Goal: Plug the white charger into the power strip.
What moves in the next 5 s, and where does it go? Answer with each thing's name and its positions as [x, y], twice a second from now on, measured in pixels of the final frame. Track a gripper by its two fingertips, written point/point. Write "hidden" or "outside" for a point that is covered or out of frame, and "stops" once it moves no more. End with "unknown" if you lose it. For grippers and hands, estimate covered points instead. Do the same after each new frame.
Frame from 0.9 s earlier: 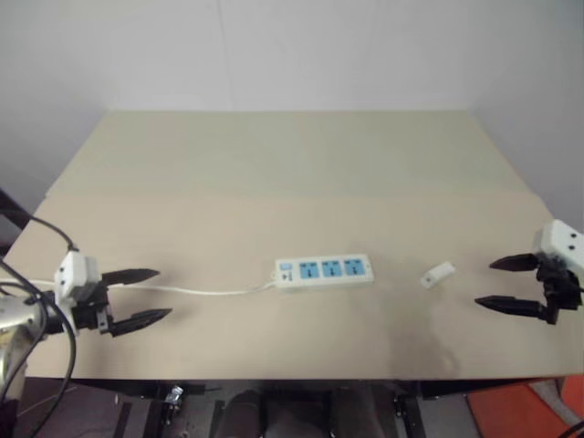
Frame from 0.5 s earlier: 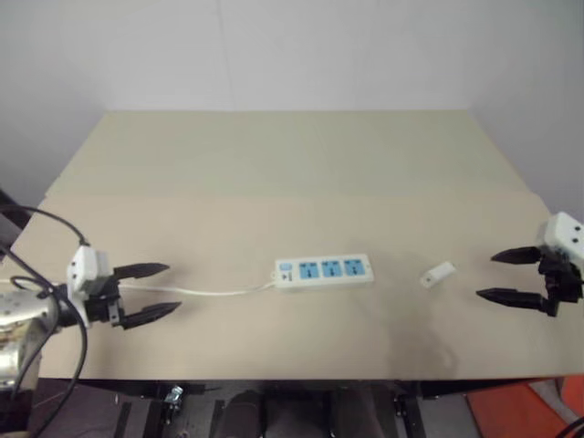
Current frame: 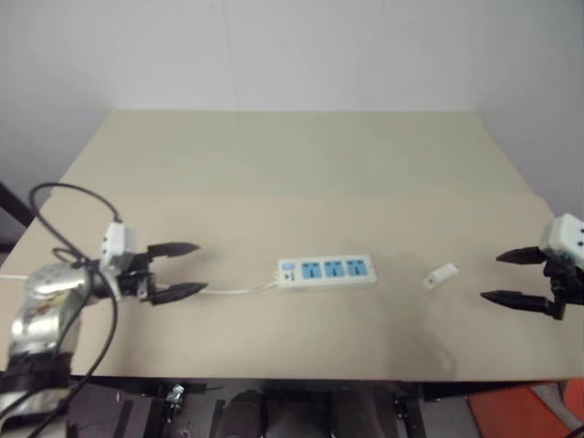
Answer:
white charger: [441, 276] [441, 276] [441, 276] [441, 276] [441, 276] [441, 276] [441, 276] [441, 276] [411, 253] [360, 232] [319, 239]
left gripper: [201, 246]/[209, 284] [266, 232]/[270, 266] [282, 243]/[285, 277] [298, 253]/[300, 287] stops
right gripper: [495, 259]/[480, 294] [455, 235]/[434, 272] [457, 238]/[434, 274] [459, 241]/[434, 276] [457, 251]/[443, 291] [426, 254]/[439, 293] [414, 264]/[437, 299] [425, 269]/[440, 295] [400, 245]/[405, 266] [350, 222]/[347, 236] [310, 227]/[305, 239]

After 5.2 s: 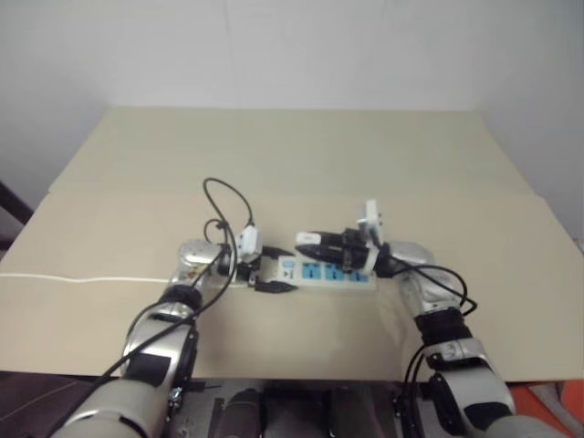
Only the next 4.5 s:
white charger: [308, 247] [310, 251] [313, 255] [312, 257] stops
left gripper: [297, 255]/[299, 288] [297, 255]/[298, 288] [297, 255]/[299, 288] [295, 258]/[298, 290] [294, 260]/[297, 292] [294, 261]/[296, 293] [294, 261]/[296, 293] [287, 255]/[288, 289] [245, 236]/[243, 277] [192, 262]/[192, 303]
right gripper: [299, 235]/[295, 247] [302, 240]/[297, 252] [305, 244]/[300, 255] [304, 246]/[299, 259] [302, 249]/[298, 263] [301, 251]/[296, 265] [303, 250]/[297, 273] [312, 250]/[306, 283] [358, 256]/[351, 293] [430, 259]/[425, 299]

